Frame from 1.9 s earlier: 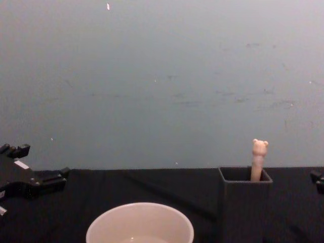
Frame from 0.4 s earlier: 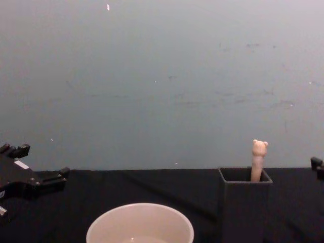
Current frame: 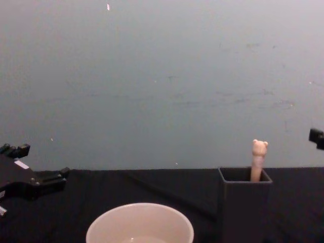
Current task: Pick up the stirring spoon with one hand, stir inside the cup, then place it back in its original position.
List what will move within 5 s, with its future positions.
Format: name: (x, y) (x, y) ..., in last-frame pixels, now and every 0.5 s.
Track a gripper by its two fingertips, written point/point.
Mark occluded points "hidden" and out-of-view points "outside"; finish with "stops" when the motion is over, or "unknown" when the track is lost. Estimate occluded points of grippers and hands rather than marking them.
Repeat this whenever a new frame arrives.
spoon with bear-shaped handle: (254, 192) (254, 192) (254, 192) (254, 192) (254, 192) (254, 192) (254, 192) (254, 192) (256, 192) (256, 191) (255, 180)
robot's right gripper: (314, 134)/outside (291, 132)/(323, 122) (269, 158)/(299, 143) (253, 161)/(283, 146) (244, 158)/(274, 145) (242, 160)/(272, 147) (243, 159)/(272, 147) (249, 156)/(266, 149) (256, 154)/(262, 151) (254, 154)/(261, 151) (254, 139)/(261, 136)

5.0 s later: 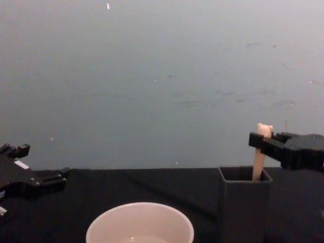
spoon with bear-shaped handle: (255, 180) (254, 158) (249, 125) (225, 116) (200, 124) (181, 151) (169, 173) (158, 195) (143, 206) (130, 209) (142, 198)
robot's right gripper: (254, 139)/(261, 136) (255, 115)/(262, 113) (253, 82)/(259, 82) (235, 54)/(242, 54) (202, 80)/(209, 80) (176, 106)/(183, 104) (163, 141)/(170, 136) (149, 161)/(156, 155) (132, 168)/(140, 162) (118, 171)/(125, 166) (133, 157)/(140, 153)

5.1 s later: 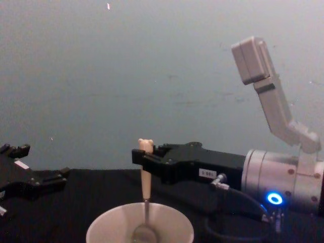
spoon with bear-shaped handle: (146, 195) (165, 199) (159, 208) (131, 212) (135, 208) (148, 202) (157, 202) (150, 211) (132, 213) (135, 205) (160, 198)
robot's right gripper: (137, 155)/(145, 151) (160, 160)/(166, 155) (155, 170)/(162, 164) (119, 175)/(127, 170) (100, 174)/(108, 168) (128, 158)/(135, 154) (153, 165)/(159, 160) (148, 173)/(155, 166) (121, 178)/(128, 171) (127, 165)/(135, 160) (156, 158)/(163, 154)

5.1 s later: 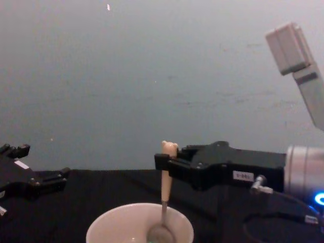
spoon with bear-shaped handle: (165, 197) (162, 205) (142, 202) (143, 191) (152, 180) (155, 165) (161, 142) (180, 125) (202, 115) (221, 105) (239, 104)
robot's right gripper: (160, 160)/(167, 155) (162, 166)/(168, 161) (135, 165)/(142, 159) (141, 149)/(148, 144) (149, 140)/(156, 135) (152, 124)/(159, 120) (161, 97)/(168, 94) (184, 82)/(191, 80) (208, 71)/(215, 70) (227, 63)/(234, 63) (249, 59)/(255, 59)

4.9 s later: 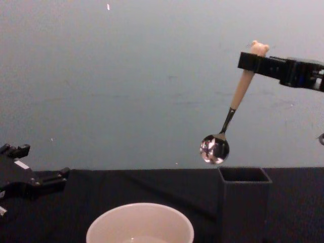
spoon with bear-shaped handle: (236, 103) (252, 108) (258, 124) (253, 152) (249, 180) (250, 190) (252, 193) stops
robot's right gripper: (244, 60)/(251, 60) (263, 62)/(269, 62) (265, 82)/(271, 81) (257, 110)/(263, 109) (248, 143)/(254, 141) (247, 154)/(253, 152) (249, 157)/(256, 154) (249, 158)/(255, 155) (249, 157)/(255, 155) (241, 159)/(259, 153) (238, 159)/(265, 149)

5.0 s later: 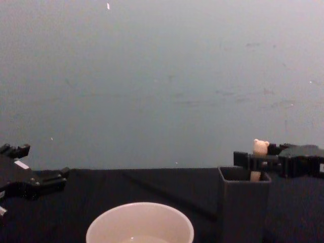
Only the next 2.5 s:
robot's right gripper: (238, 159)/(265, 149) (253, 113)/(284, 108) (298, 118)/outside (309, 181)/outside (309, 185)/outside (308, 183)/outside

